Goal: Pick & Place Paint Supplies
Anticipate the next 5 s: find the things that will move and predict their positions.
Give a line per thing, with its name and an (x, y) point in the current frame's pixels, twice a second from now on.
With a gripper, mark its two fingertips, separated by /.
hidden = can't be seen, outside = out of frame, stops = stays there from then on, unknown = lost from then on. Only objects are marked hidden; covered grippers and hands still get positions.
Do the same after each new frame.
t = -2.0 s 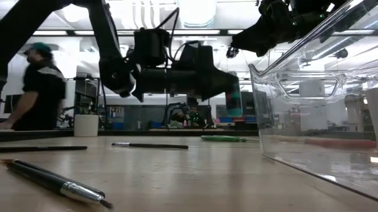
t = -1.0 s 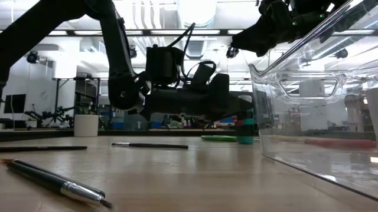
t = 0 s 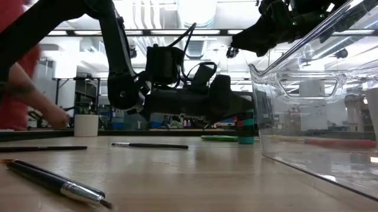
robot's left gripper: (241, 109)/(253, 102) (214, 85)/(222, 75) (163, 82)/(167, 74) (146, 82)/(146, 74) (143, 98)/(142, 92) (134, 120)/(133, 117) (133, 120)/(133, 118) stops
robot's right gripper: (231, 39)/(230, 45) (231, 39)/(230, 45) (231, 39)/(230, 45) (231, 39)/(230, 45) (231, 39)/(230, 45) (231, 39)/(230, 45) (231, 39)/(230, 45) (232, 39)/(231, 48) (231, 38)/(231, 47) (231, 57)/(231, 64) (237, 72)/(238, 78)

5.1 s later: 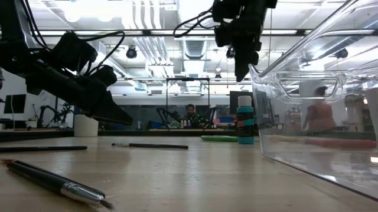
robot's right gripper: (236, 75)/(238, 80) (242, 76)/(240, 77) (240, 84)/(236, 85) (241, 95)/(239, 95) (242, 97)/(240, 97) (243, 92)/(241, 92) (242, 93)/(240, 94) (245, 104)/(242, 104) stops

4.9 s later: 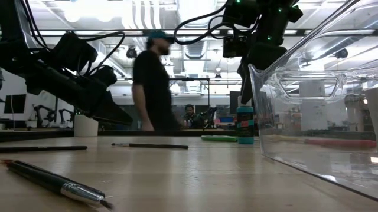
teal paint bottle with white cap: (245, 120) (247, 113) (265, 73) (308, 26) hidden hidden hidden hidden hidden hidden hidden
robot's right gripper: (242, 103)/(241, 103) (243, 102)/(242, 102) (260, 57)/(260, 60) (319, 5)/(319, 12) outside outside outside outside outside outside outside

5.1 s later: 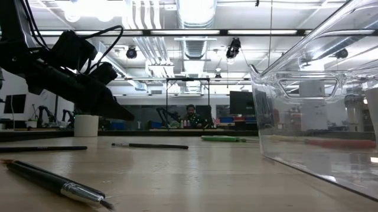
robot's left gripper: (135, 118)/(134, 117) (135, 118)/(134, 117) (133, 120)/(133, 119) (131, 124)/(131, 122) (126, 132)/(127, 127) (120, 139)/(124, 133) (120, 139)/(123, 133) (120, 139)/(123, 134) (120, 139)/(123, 133) (120, 139)/(123, 133) (123, 136)/(125, 130)
robot's right gripper: outside outside/(373, 8) outside/(299, 7) (270, 4)/(268, 19) (260, 23)/(264, 31) (260, 26)/(263, 33) (258, 29)/(262, 35) (258, 29)/(262, 35) (258, 29)/(262, 35) (258, 29)/(262, 35) (256, 23)/(260, 29)

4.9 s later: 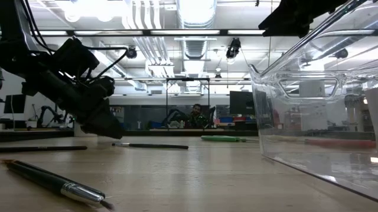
robot's left gripper: (122, 137)/(125, 131) (123, 136)/(125, 130) (124, 134)/(127, 129) (128, 129)/(130, 124) stops
robot's right gripper: (258, 28)/(262, 34) (249, 17)/(252, 29) (214, 37)/(216, 46) (183, 48)/(187, 58) (163, 90)/(170, 96) (153, 111)/(162, 116) (154, 129)/(163, 132) (156, 136)/(165, 138) (163, 143)/(168, 145) (163, 143)/(167, 144) (173, 148)/(176, 148)

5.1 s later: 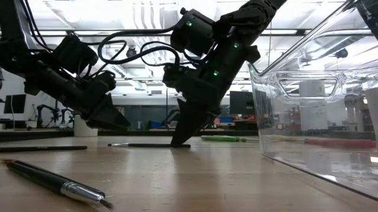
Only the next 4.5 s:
black paintbrush with silver ferrule: (149, 145) (146, 145) (146, 145) (146, 145) (146, 145) (146, 145) (148, 144) (151, 143) (153, 135) (149, 116)
robot's right gripper: (176, 149)/(178, 149) (181, 152)/(182, 151) (182, 152)/(182, 152) (182, 153)/(181, 152) (184, 159)/(185, 158) (185, 159)/(185, 159) (184, 158)/(184, 158) (185, 149)/(185, 149) (182, 133)/(182, 133) (187, 110)/(187, 110)

